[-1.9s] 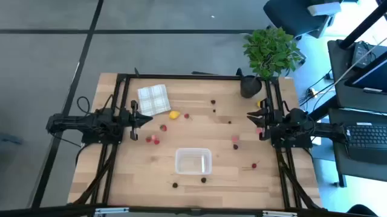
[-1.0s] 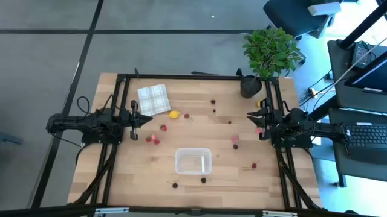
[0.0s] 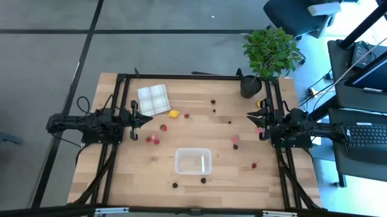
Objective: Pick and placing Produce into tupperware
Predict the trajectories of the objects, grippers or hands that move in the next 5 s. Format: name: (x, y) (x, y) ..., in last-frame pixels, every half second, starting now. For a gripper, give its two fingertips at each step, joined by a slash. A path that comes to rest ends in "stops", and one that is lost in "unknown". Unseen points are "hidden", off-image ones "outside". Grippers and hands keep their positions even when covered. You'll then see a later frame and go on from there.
robot's left gripper: (153, 118)/(153, 118) (153, 118)/(153, 118) (153, 118)/(153, 118) (153, 118)/(153, 118) (153, 118)/(153, 118) (152, 114)/(152, 114) (151, 115)/(151, 119) (148, 114)/(147, 124) (163, 126)/(160, 136) (169, 152)/(164, 161) (174, 167)/(172, 177)

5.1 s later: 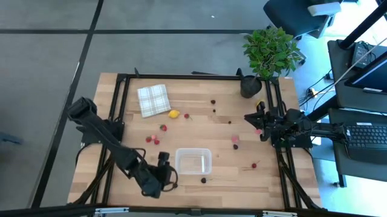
robot's left gripper: (176, 172)/(174, 182) (177, 187)/(175, 194) (177, 184)/(175, 191) (177, 183)/(175, 190) (177, 182)/(175, 193) (177, 181)/(175, 191) (177, 182)/(176, 189) (178, 183)/(177, 187) (178, 181)/(178, 185) (190, 159)/(190, 163) (192, 159)/(192, 163)

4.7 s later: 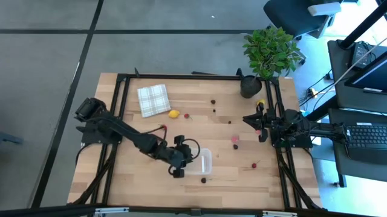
robot's left gripper: (192, 156)/(192, 161) (192, 160)/(192, 165) (192, 161)/(192, 166) (183, 155)/(182, 159) (172, 146)/(172, 149) stops
robot's right gripper: (243, 120)/(243, 118) (243, 121)/(243, 119) (243, 119)/(243, 117) (250, 122)/(249, 120) (229, 129)/(229, 126) (222, 153)/(222, 150) (222, 165)/(222, 162) (218, 173)/(218, 170) (218, 177)/(217, 165) (215, 184)/(213, 170) (209, 196)/(207, 182)

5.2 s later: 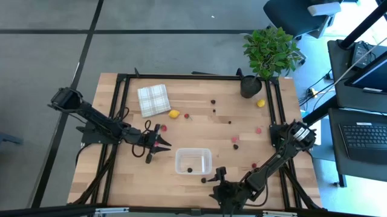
robot's right gripper: (210, 195)/(208, 182) (212, 189)/(211, 176) (211, 184)/(211, 174) (211, 186)/(211, 175) (210, 186)/(210, 175) (210, 184)/(210, 177) (210, 182)/(210, 179) (211, 181)/(211, 181) (201, 188)/(201, 188) (202, 160)/(202, 160) (203, 160)/(203, 160)

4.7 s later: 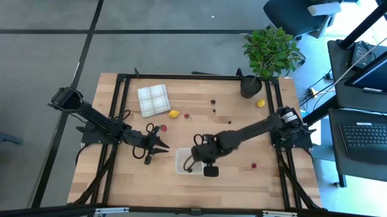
robot's left gripper: (170, 148)/(169, 151) (170, 148)/(169, 152) (170, 149)/(169, 152) (169, 149)/(169, 152) (169, 150)/(168, 153) (169, 149)/(168, 153) (170, 148)/(169, 153) (170, 148)/(169, 153) (170, 146)/(168, 155) (168, 148)/(164, 160) (160, 136)/(160, 147)
robot's right gripper: (204, 160)/(204, 160) (202, 162)/(202, 162) (199, 163)/(199, 161) (199, 168)/(198, 160) (217, 154)/(219, 144) (232, 146)/(235, 138) (227, 149)/(230, 141) (229, 138)/(231, 131) stops

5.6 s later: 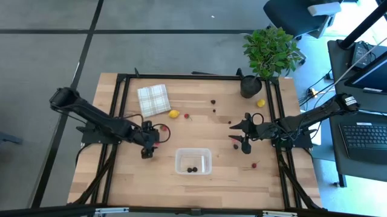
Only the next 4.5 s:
dark blackberry: (190, 170) (190, 170) (190, 170) (190, 170) (190, 170) (190, 170) (189, 170) (185, 169) stops
red raspberry: (157, 142) hidden hidden hidden hidden (179, 151) (185, 155) hidden hidden (188, 156)
robot's left gripper: (157, 136)/(157, 147) (157, 138)/(158, 149) (158, 140)/(158, 146) (158, 142)/(158, 145) (167, 145)/(167, 148) (183, 151)/(182, 155) (187, 155)/(186, 158) (186, 158)/(184, 162) (186, 155)/(183, 162) (169, 132)/(169, 139)

